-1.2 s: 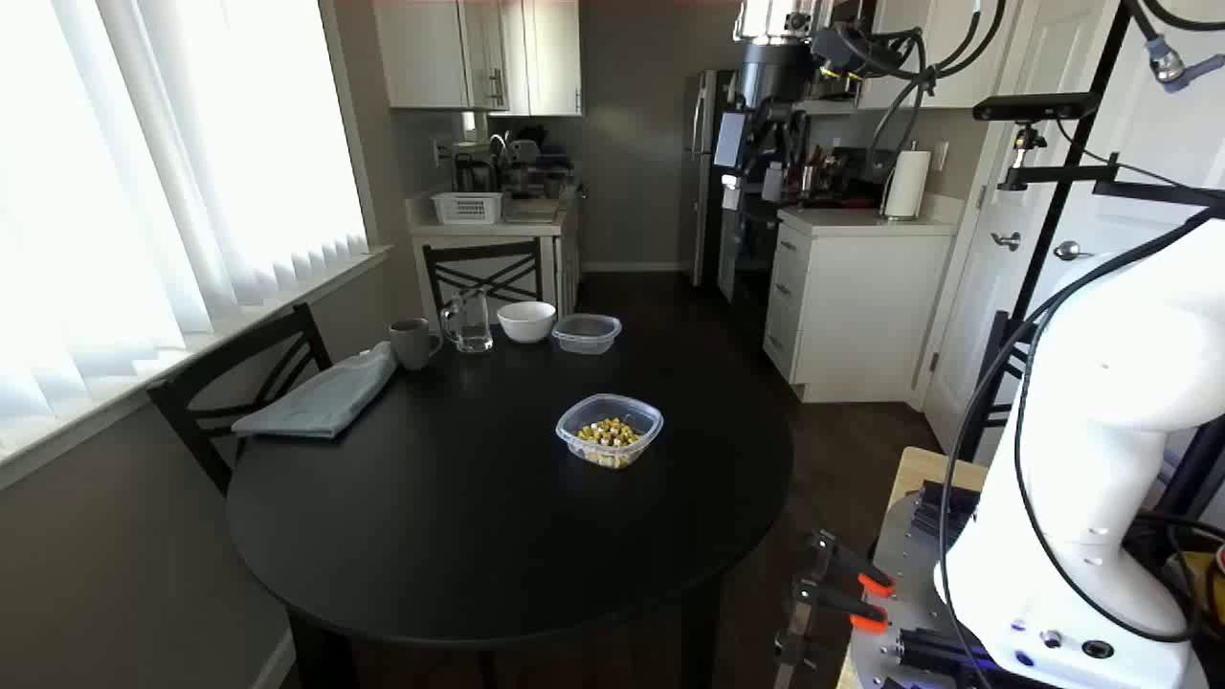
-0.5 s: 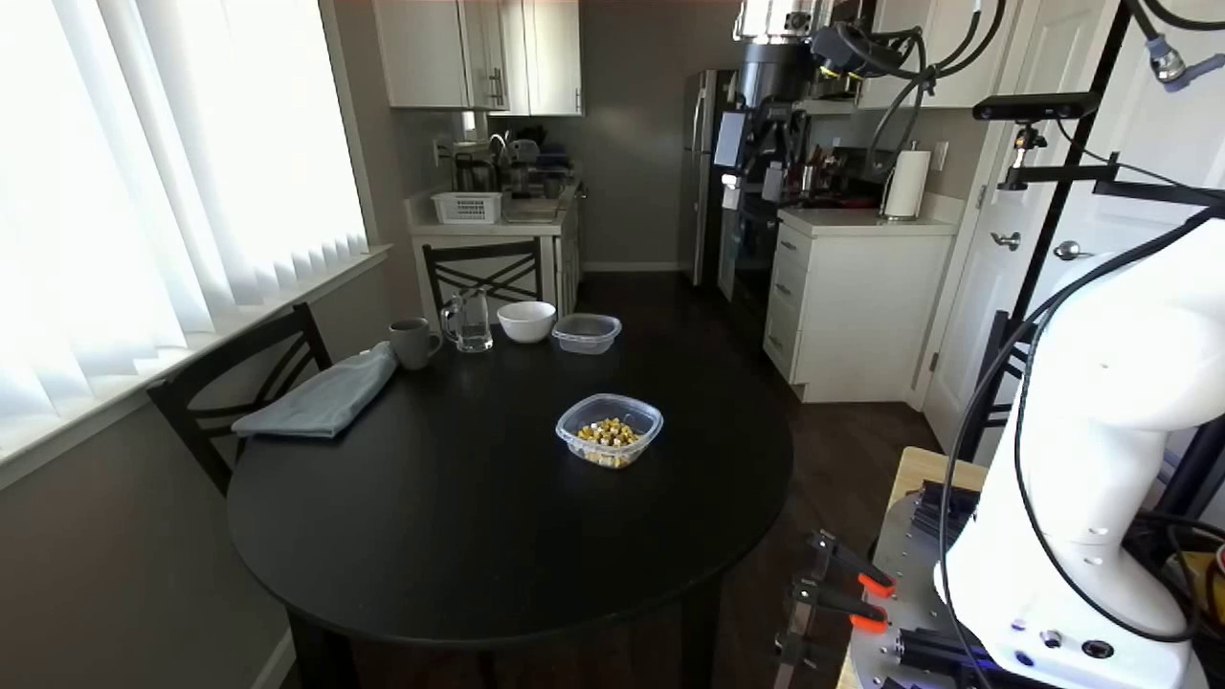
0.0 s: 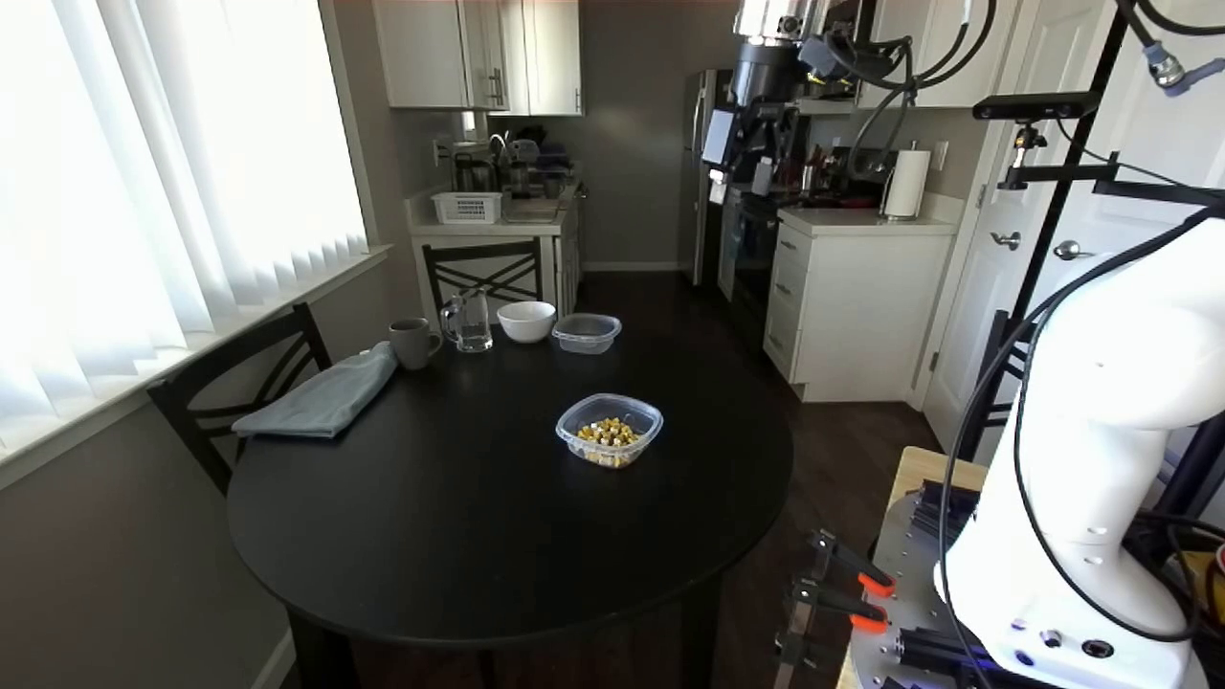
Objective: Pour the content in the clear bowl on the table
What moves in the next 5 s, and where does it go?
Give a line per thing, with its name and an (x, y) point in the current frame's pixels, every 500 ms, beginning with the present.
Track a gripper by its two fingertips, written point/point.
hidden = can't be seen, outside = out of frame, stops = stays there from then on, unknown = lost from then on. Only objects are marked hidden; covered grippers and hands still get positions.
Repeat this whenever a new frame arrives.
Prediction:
gripper: (759, 195)/(720, 204) (717, 268)/(678, 278) (674, 352)/(634, 362) (666, 362)/(626, 371) (657, 362)/(617, 369) (652, 362)/(614, 371) (659, 373)/(628, 390) (675, 364)/(647, 384) (674, 377)/(652, 400) (635, 380)/(608, 397) (634, 394)/(609, 411)

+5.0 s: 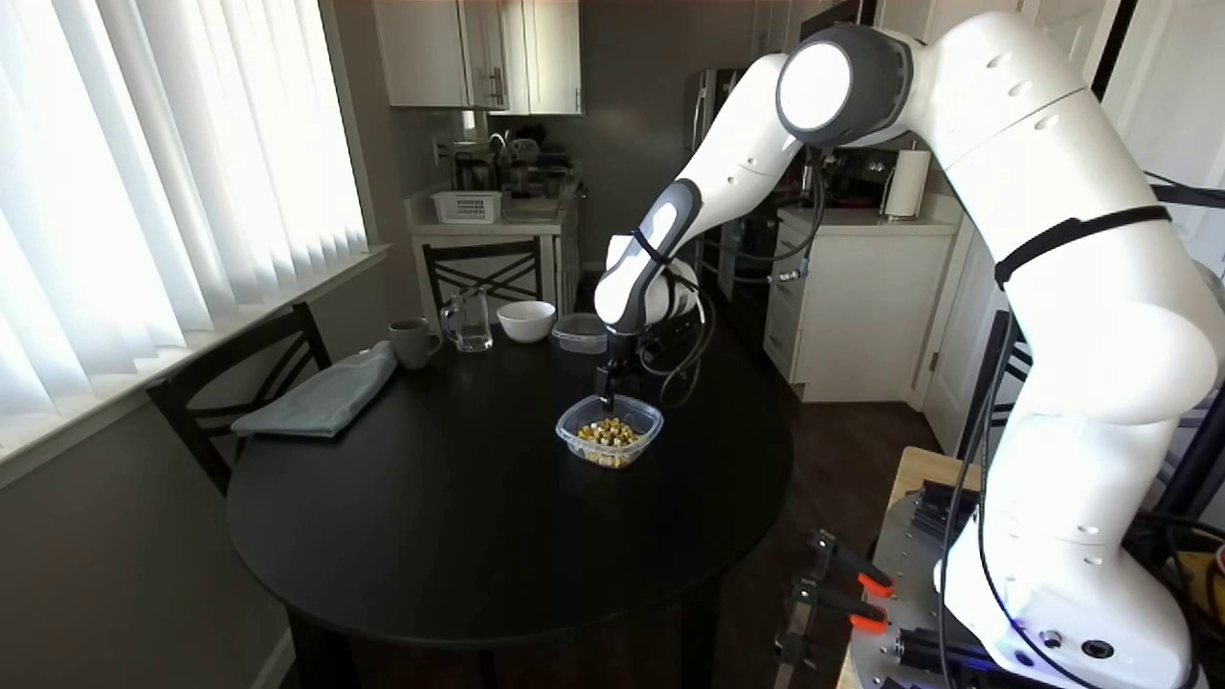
clear plastic bowl: (611, 429) (612, 424) (612, 419) (614, 410) (611, 396) (593, 358) (578, 321) (598, 307) (622, 289) (635, 259) (649, 230)
gold-wrapped candies: (609, 436) (609, 432) (609, 427) (611, 418) (610, 404) (594, 370) (578, 335) (596, 331) (612, 350) (617, 378) (622, 406)
gripper: (634, 394)/(609, 411) (641, 399)/(615, 416) (643, 394)/(621, 408) (638, 392)/(629, 398) (635, 374)/(632, 375) (612, 326)/(609, 327) (598, 286)/(595, 288) (625, 280)/(621, 281) (659, 250)/(656, 253) (684, 198)/(681, 200) (678, 200)/(675, 202)

